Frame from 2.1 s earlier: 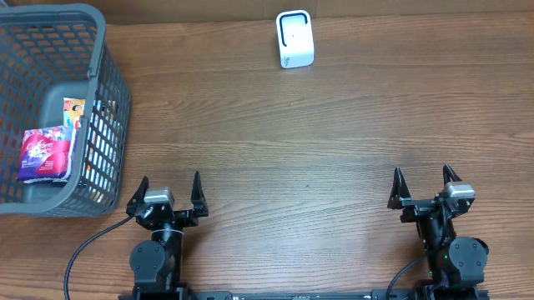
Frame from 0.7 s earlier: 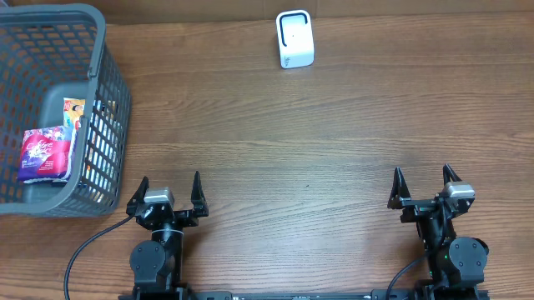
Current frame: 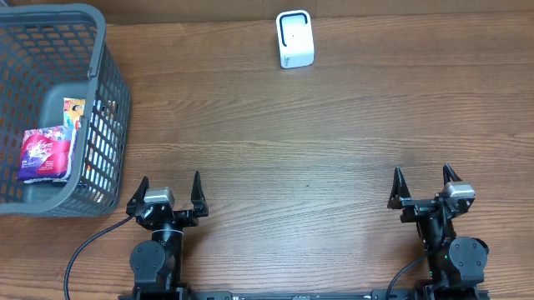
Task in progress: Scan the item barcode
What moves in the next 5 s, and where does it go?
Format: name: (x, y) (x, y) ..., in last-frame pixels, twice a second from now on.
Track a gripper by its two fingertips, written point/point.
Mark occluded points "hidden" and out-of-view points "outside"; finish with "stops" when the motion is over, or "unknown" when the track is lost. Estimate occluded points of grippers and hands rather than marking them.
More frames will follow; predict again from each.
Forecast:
robot's left gripper: (148, 179)/(192, 174) (148, 179)/(192, 174) (161, 170)/(202, 170) (150, 156)/(201, 169) (119, 94)/(181, 103) outside/(52, 51) outside/(5, 87) outside/(38, 109) (32, 152)/(67, 126) (43, 155)/(76, 134) (60, 163)/(71, 157)

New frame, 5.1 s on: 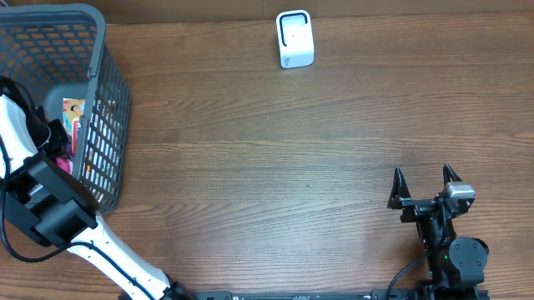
pink and purple packet: (48, 153) (30, 111) (77, 48) (236, 102) (285, 136) (288, 140) stops
robot's left gripper: (63, 161)/(64, 160) (46, 118)/(47, 118) (36, 46)/(36, 46) (270, 100)/(271, 100) (265, 125)/(301, 131) (111, 62)/(162, 48) outside (24, 115)/(55, 90) (55, 137)/(85, 118) (80, 147)/(101, 136) (91, 144)/(91, 144)

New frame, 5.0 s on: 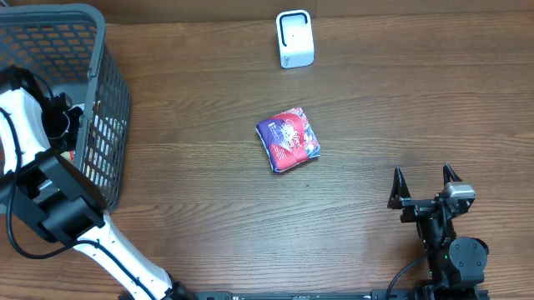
small orange packet: hidden (33, 68) (154, 57) (280, 81) (340, 125) (357, 127) (360, 133) stops
robot's left gripper: (91, 144)/(91, 144) (39, 83)/(39, 83) (91, 26)/(91, 25) (309, 90)/(309, 90) (325, 134)/(336, 137) (307, 102)/(330, 106) (126, 24)/(177, 14) outside/(15, 81) (38, 155)/(67, 126) (78, 170)/(103, 146) (96, 172)/(112, 158)

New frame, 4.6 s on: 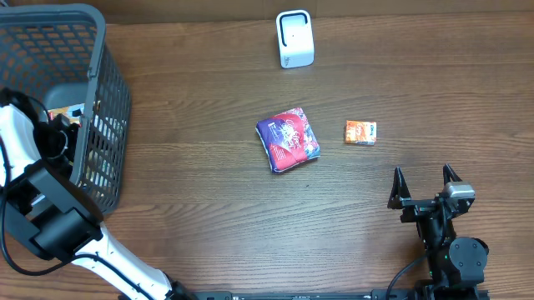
white tube with gold cap: hidden hidden hidden (48, 79) (135, 72) (227, 113) (239, 148) (237, 155) stops
yellow pouch with red label: (78, 148) (75, 148) (69, 152) (65, 155) stops
robot's left gripper: (85, 174)/(110, 151) (101, 172)/(109, 164) (70, 141)/(70, 141) (28, 84)/(28, 84) (156, 66)/(156, 65) (236, 124)/(237, 124) (232, 155)/(232, 155) (199, 113)/(241, 106) (18, 48)/(80, 23) outside/(4, 74) (18, 139)/(54, 111)

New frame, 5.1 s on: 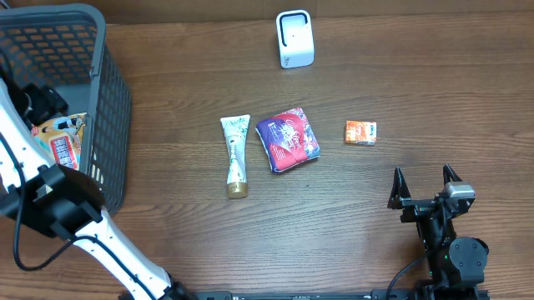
yellow pouch with red label: (65, 155) (64, 147) (63, 140) (44, 111) (62, 64) (160, 75) (199, 124) (195, 146) (193, 160) stops
robot's left gripper: (27, 146)/(64, 118) (67, 171)/(99, 148) (78, 167)/(78, 167) (46, 110)/(47, 110) (28, 47)/(28, 46) (190, 76)/(190, 76) (212, 143)/(212, 143) (202, 155)/(222, 151) (199, 106)/(242, 98) (232, 119)/(273, 115) (218, 119)/(260, 118)

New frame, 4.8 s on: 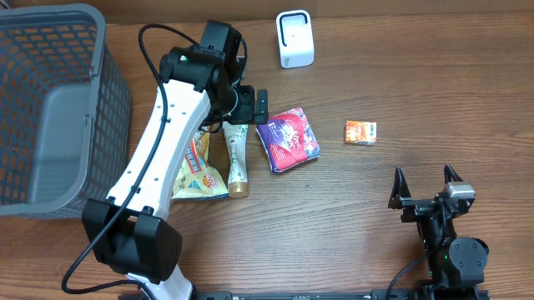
pink and purple packet: (288, 140) (288, 140) (288, 140) (288, 140) (288, 140) (288, 140) (288, 140) (291, 138) (298, 134) (290, 124) (295, 154)
robot's left gripper: (221, 119)/(263, 116) (217, 119)/(259, 118) (216, 121)/(258, 120) (216, 121)/(258, 119) (191, 123)/(231, 107) (178, 127)/(216, 106) (171, 128)/(207, 104) stops
robot's right gripper: (399, 169)/(444, 166) (380, 180)/(419, 158) (397, 170)/(444, 142) (353, 123)/(375, 99) (291, 136)/(326, 126) (278, 161)/(303, 148) (268, 174)/(289, 156) (274, 166)/(290, 152) (290, 143)/(290, 142) (294, 115)/(294, 115) (311, 138)/(313, 140)

